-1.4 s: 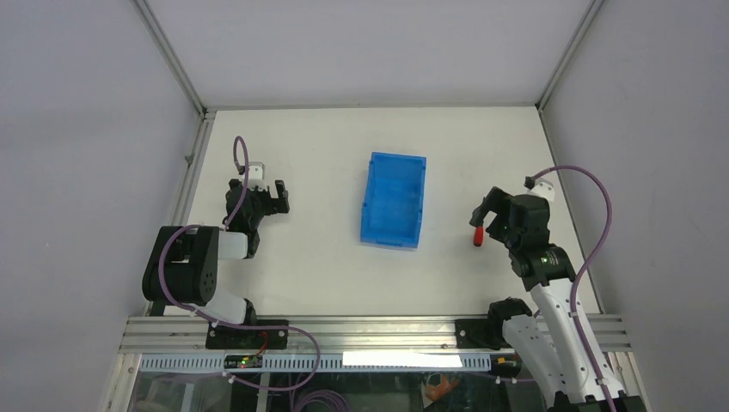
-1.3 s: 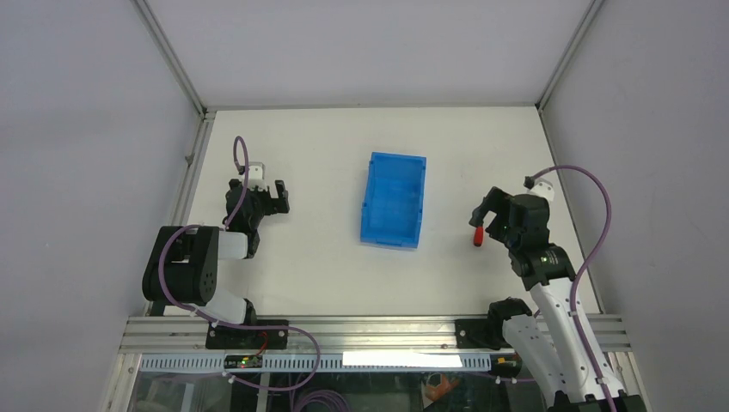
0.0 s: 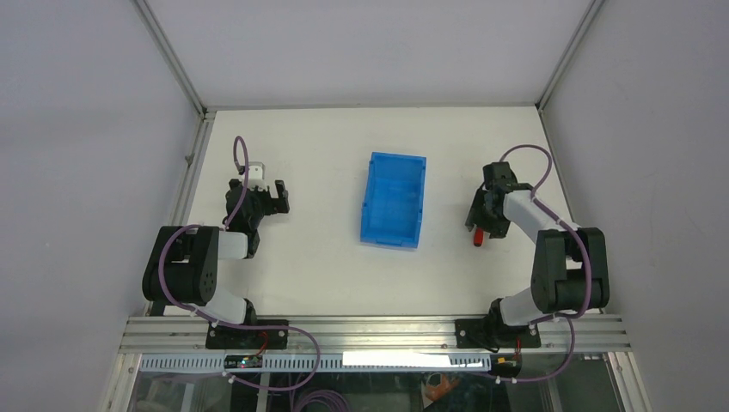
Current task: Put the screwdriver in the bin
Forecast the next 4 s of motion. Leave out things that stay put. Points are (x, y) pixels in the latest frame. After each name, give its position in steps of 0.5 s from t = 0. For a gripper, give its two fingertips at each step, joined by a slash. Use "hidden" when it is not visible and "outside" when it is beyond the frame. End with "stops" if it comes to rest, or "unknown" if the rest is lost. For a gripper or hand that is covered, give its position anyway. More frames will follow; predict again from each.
red-handled screwdriver: (481, 222) (483, 222) (492, 187) (423, 170) (400, 190) (392, 201) stops
robot's right gripper: (472, 229)/(489, 235) (478, 234)/(481, 235) (488, 195)/(492, 196) (419, 177)/(425, 177) (397, 197)/(402, 197) (389, 217)/(395, 217) (388, 169)/(421, 168) (497, 149)/(535, 159) (497, 166)/(533, 176)

